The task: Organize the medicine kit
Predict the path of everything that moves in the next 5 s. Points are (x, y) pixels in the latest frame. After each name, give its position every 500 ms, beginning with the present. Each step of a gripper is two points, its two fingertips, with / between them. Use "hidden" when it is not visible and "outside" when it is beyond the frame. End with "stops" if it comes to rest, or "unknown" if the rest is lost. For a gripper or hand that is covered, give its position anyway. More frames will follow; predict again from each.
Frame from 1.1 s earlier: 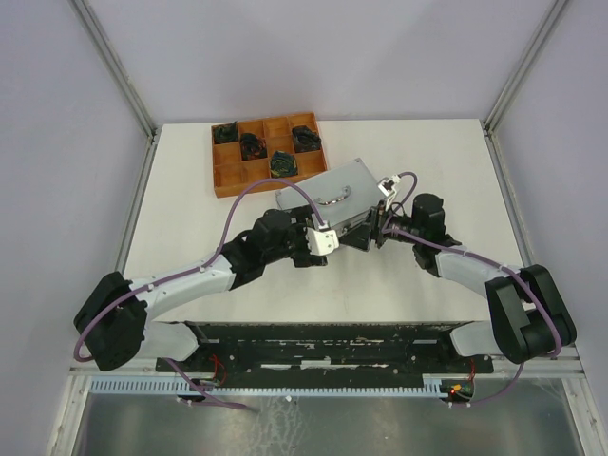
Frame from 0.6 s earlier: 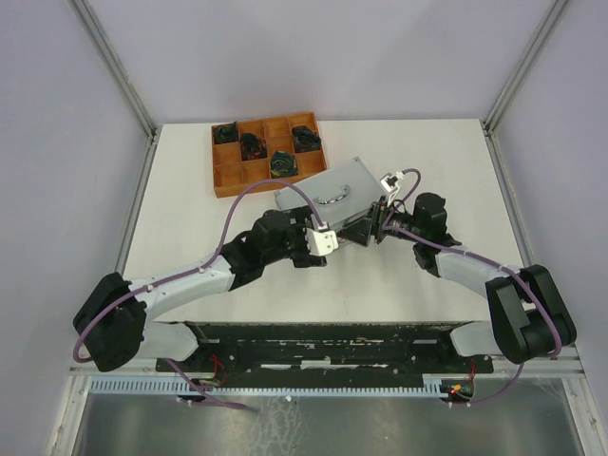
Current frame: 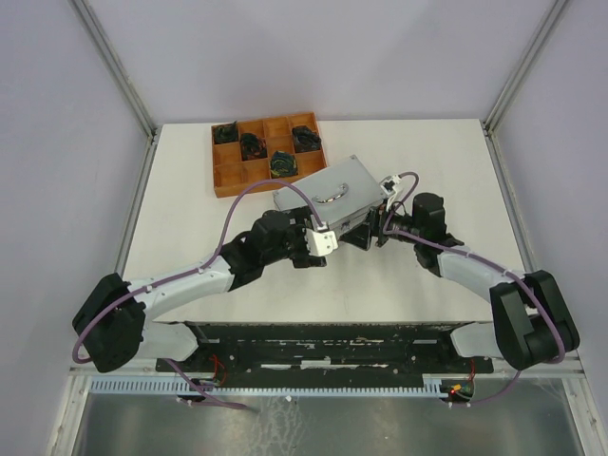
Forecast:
robot's left gripper: (311, 215)/(320, 247) (309, 217)/(318, 250) (308, 217)/(317, 250) (308, 217)/(317, 250) (308, 217)/(317, 250) (302, 211)/(314, 244) (263, 183)/(288, 206) (221, 162)/(254, 169) (196, 172)/(227, 168) (205, 185)/(234, 182) (186, 176)/(220, 178)
robot's right gripper: (341, 237)/(352, 229) (356, 238)/(369, 210) (360, 231)/(366, 199) (346, 231)/(348, 200) (343, 228)/(346, 198) (350, 235)/(354, 202) (379, 212)/(402, 186) (401, 173)/(435, 163) (403, 173)/(438, 166) (410, 189)/(445, 183) (424, 189)/(461, 183)

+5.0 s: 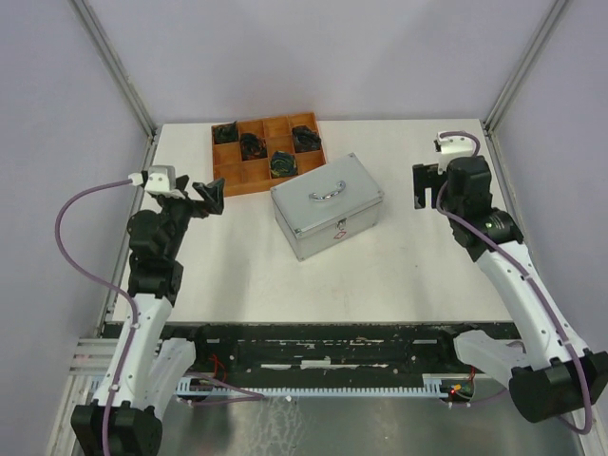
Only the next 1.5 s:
robot's left gripper: (188, 175)/(221, 177) (181, 180)/(216, 183) (180, 185)/(215, 187) (179, 186)/(214, 188)
robot's right gripper: (422, 187)/(460, 181) (438, 197)/(478, 191) stops

